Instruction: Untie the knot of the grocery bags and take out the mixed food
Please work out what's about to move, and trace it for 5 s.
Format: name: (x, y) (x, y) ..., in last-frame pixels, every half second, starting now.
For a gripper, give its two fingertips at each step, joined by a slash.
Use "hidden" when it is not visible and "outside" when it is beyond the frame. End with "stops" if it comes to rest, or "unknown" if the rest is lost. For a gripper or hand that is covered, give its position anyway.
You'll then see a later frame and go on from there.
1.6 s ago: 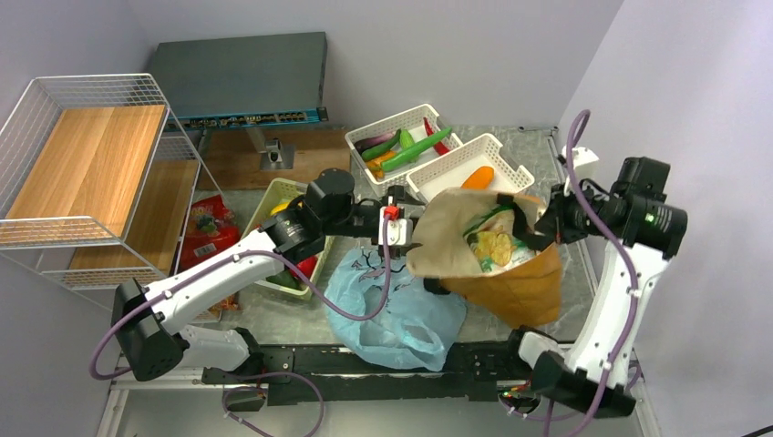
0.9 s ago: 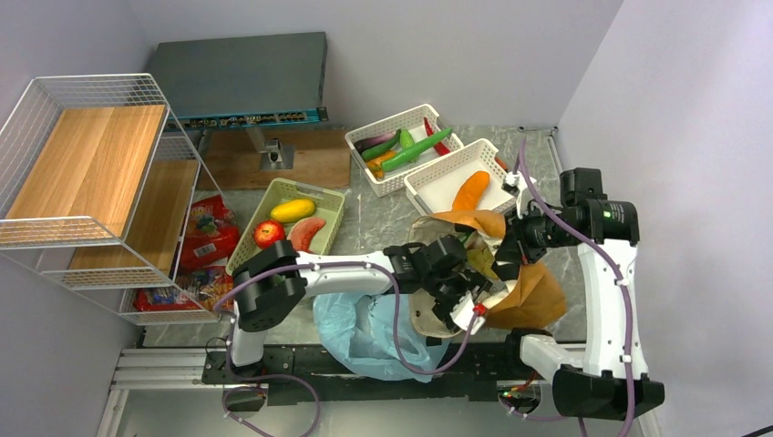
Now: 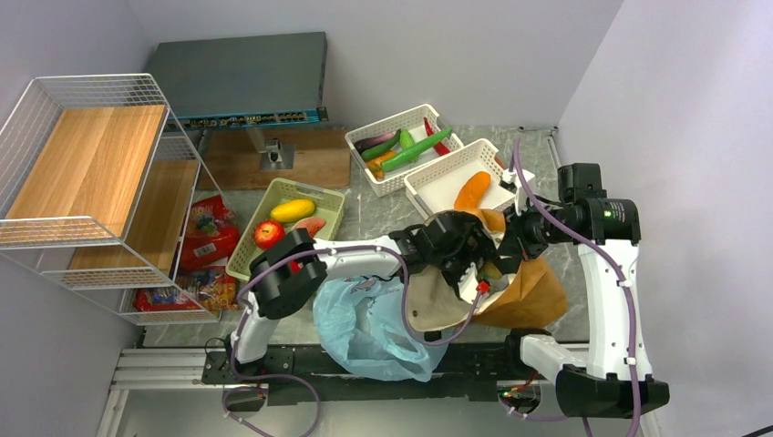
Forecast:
green chip bag: (486, 264) (478, 255) (467, 243) (448, 227) (444, 227) (452, 237) (450, 235) (424, 219) (335, 176) (228, 154) (169, 166)
brown and cream tote bag: (487, 275) (485, 272) (484, 267) (485, 260) (482, 261) (486, 264) (484, 262) (481, 260) stops
robot's left gripper: (497, 248)/(477, 276) (484, 281)/(484, 281) (468, 264)/(468, 264) (446, 247)/(446, 247) (432, 250)/(432, 250) (449, 237)/(430, 268) (444, 244)/(440, 249) (419, 220)/(413, 237) (332, 163)/(340, 182) (211, 151)/(226, 163) (171, 166)/(191, 175)

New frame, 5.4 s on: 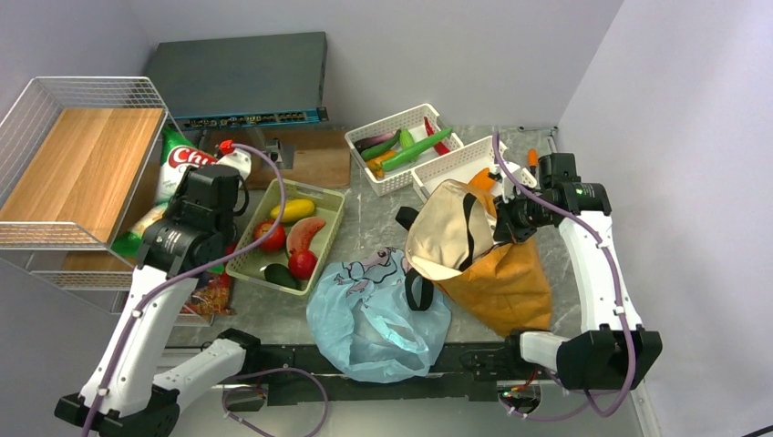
green chip bag: (163, 196) (140, 205) (146, 201) (144, 207) (141, 212) (144, 207) (144, 202) (142, 204) (146, 204) (152, 203) (146, 204)
robot's left gripper: (177, 200)/(198, 208) (146, 196)/(167, 204) (132, 188)/(151, 196) (125, 184)/(156, 201) (146, 201)/(165, 215) (146, 190)/(161, 208) (138, 183)/(150, 202) (121, 184)/(136, 208) (142, 194)/(162, 231) (152, 193)/(164, 221) (116, 190)/(133, 228)

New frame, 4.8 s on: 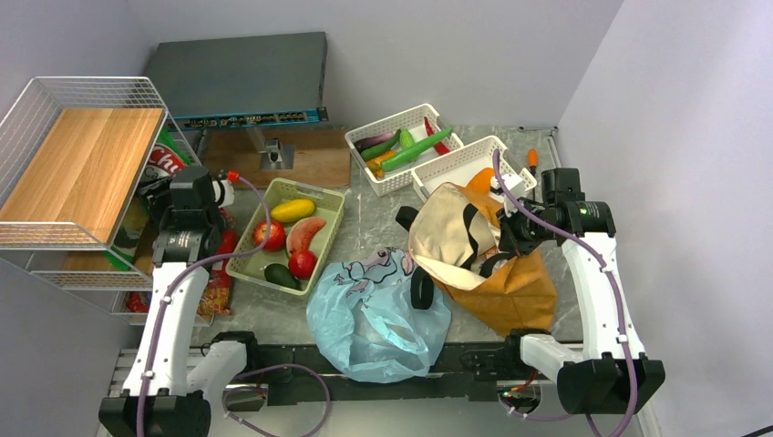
brown and cream tote bag: (482, 260) (482, 260) (482, 260) (482, 260) (482, 260) (482, 260) (483, 259) (498, 256) (499, 269) stops
robot's left gripper: (131, 188)/(142, 209) (121, 191)/(134, 229) (164, 181)/(168, 219) (187, 185)/(190, 220) (157, 188)/(161, 197) (231, 167)/(247, 208) (405, 207)/(402, 249) (475, 280)/(475, 280) (522, 291)/(509, 317) (479, 256)/(477, 275) (476, 286)/(474, 293)
robot's right gripper: (500, 247)/(500, 247) (500, 247)/(500, 247) (500, 249)/(500, 249) (499, 249)/(500, 249) (499, 249)/(499, 249) (496, 243)/(497, 243) (502, 238)/(502, 238) (506, 205)/(506, 205) (509, 256)/(509, 256) (514, 257)/(514, 257) (515, 237)/(515, 237)

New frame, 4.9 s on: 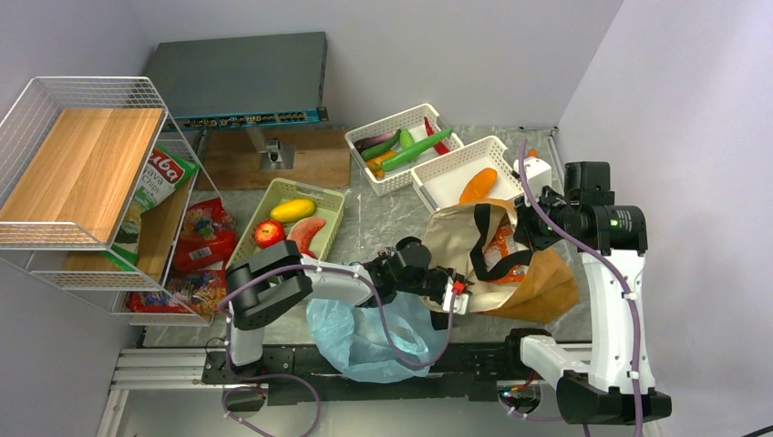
orange snack packet: (502, 256) (500, 258) (498, 262) hidden hidden hidden (472, 238) (427, 243) (365, 200) (303, 156) hidden
robot's left gripper: (475, 286)/(473, 293) (523, 273)/(515, 295) (510, 259)/(497, 283) (511, 260)/(491, 277) (501, 260)/(476, 276) (476, 260)/(476, 260) (452, 228)/(452, 228) (423, 237)/(423, 237) (390, 216)/(390, 216) (290, 157)/(290, 157) (226, 204)/(226, 204)
robot's right gripper: (515, 237)/(515, 237) (510, 242)/(510, 242) (510, 253)/(510, 252) (491, 252)/(492, 252) (466, 259)/(467, 259) (473, 251)/(473, 251) (513, 238)/(513, 238) (524, 232)/(524, 232) (521, 229)/(522, 229) (513, 234)/(513, 233) (509, 235)/(509, 235)

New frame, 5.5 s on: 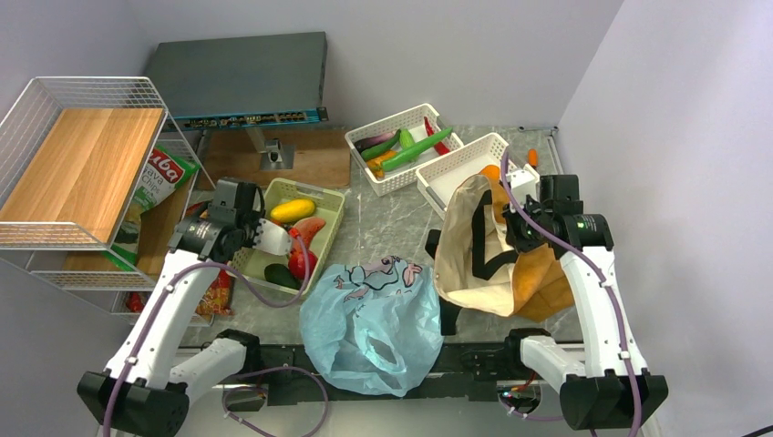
white wire rack with wooden shelves: (101, 196) (101, 196) (101, 196) (104, 196) (112, 196) (121, 196) (112, 199) (113, 204) stops
robot's left gripper: (225, 214)/(225, 214) (202, 234)/(202, 234) (170, 245)/(170, 245) (173, 240)/(149, 271) (189, 239)/(163, 268) (232, 224)/(204, 252) (211, 239)/(186, 270) (206, 246)/(179, 276) (219, 246)/(191, 276) (248, 237)/(218, 266) (322, 137)/(323, 179)
robot's right gripper: (508, 240)/(508, 240) (507, 241)/(507, 241) (507, 242)/(507, 242) (506, 243)/(506, 243) (506, 243)/(506, 243) (506, 240)/(506, 240) (506, 240)/(506, 240) (506, 240)/(506, 240) (506, 240)/(506, 240) (505, 240)/(506, 239) (484, 216)/(514, 203)

